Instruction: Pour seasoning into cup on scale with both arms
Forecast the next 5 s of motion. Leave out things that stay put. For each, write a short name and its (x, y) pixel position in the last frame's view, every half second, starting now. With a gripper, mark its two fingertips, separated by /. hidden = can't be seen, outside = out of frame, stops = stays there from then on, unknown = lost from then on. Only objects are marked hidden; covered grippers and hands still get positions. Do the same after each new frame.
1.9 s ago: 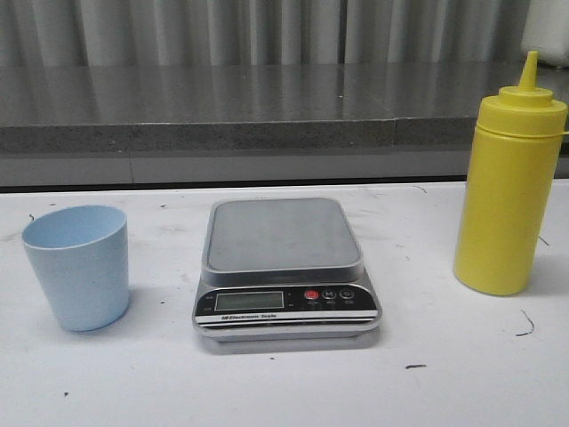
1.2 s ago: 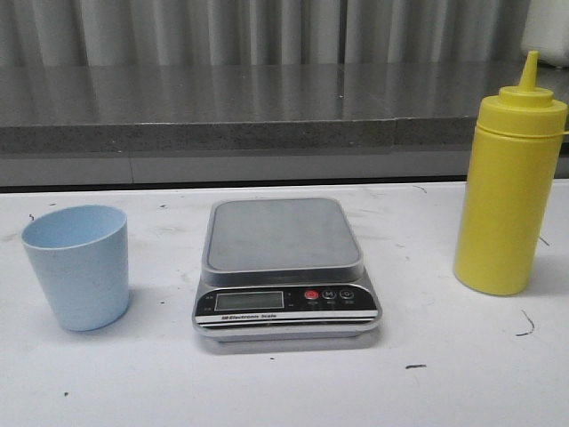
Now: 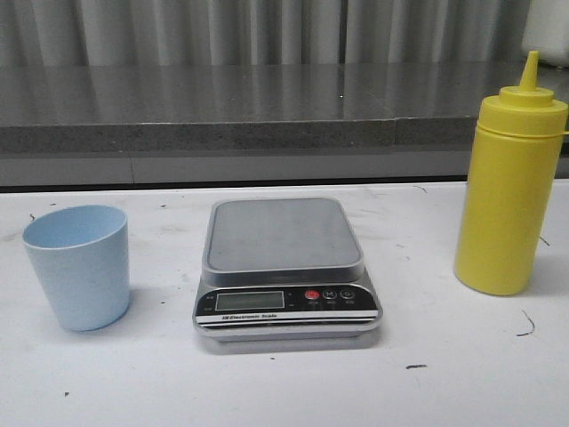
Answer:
light blue cup: (77, 267) (77, 267) (77, 267) (77, 267) (77, 267) (73, 268) (141, 155) (243, 169) (277, 188) stops
robot's left gripper: outside outside outside (65, 162)/(132, 180) (105, 265)/(155, 287) (115, 284)/(120, 286) (171, 155)/(173, 156) (295, 181)/(297, 182) (295, 188)/(320, 198) (310, 116)/(327, 120) (227, 56)/(227, 56)

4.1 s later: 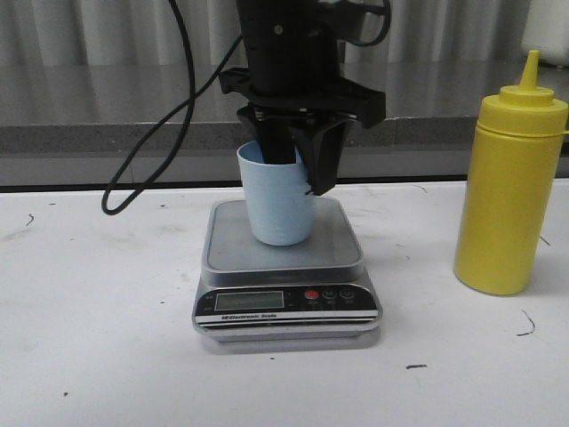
robot's left gripper: (295, 179)/(325, 191) (313, 90)/(318, 90) (168, 59)/(168, 59) outside outside outside outside stops
robot's right gripper: outside outside outside outside outside outside outside (536, 223)/outside (488, 261)/(559, 264) (467, 228)/(533, 233) (447, 213)/(508, 219)

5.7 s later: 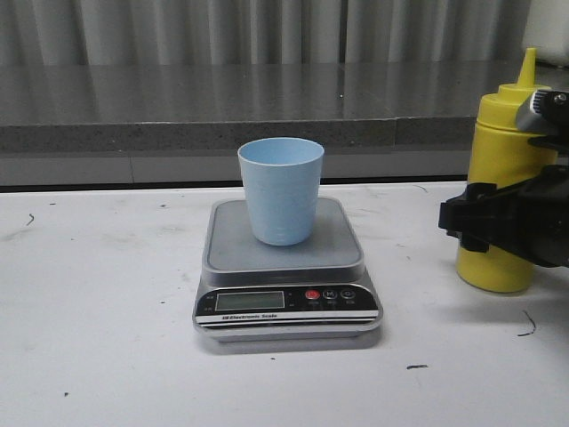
yellow squeeze bottle: (509, 181) (478, 51) (421, 30) (386, 15) (385, 9) (383, 3) (395, 3) (417, 9) (442, 30) (475, 77) (485, 135)
robot's right gripper: (447, 215)/(502, 219) (432, 93)/(486, 70) (396, 60)/(415, 2) outside outside outside outside (396, 34)/(448, 32) (379, 45)/(429, 45) (421, 112)/(477, 110) (427, 185)/(481, 184)

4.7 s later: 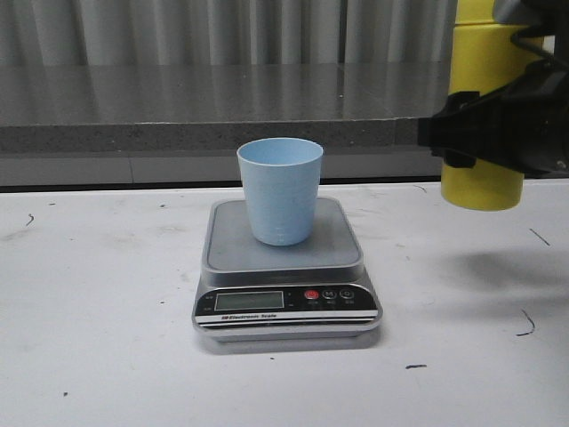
yellow squeeze bottle: (488, 96) (482, 161) (482, 177) (484, 182) stops
robot's right gripper: (430, 131)/(486, 128) (427, 204)/(480, 206) (422, 199)/(481, 201) (428, 247)/(489, 242) (513, 299)/(558, 294) outside outside outside outside outside outside

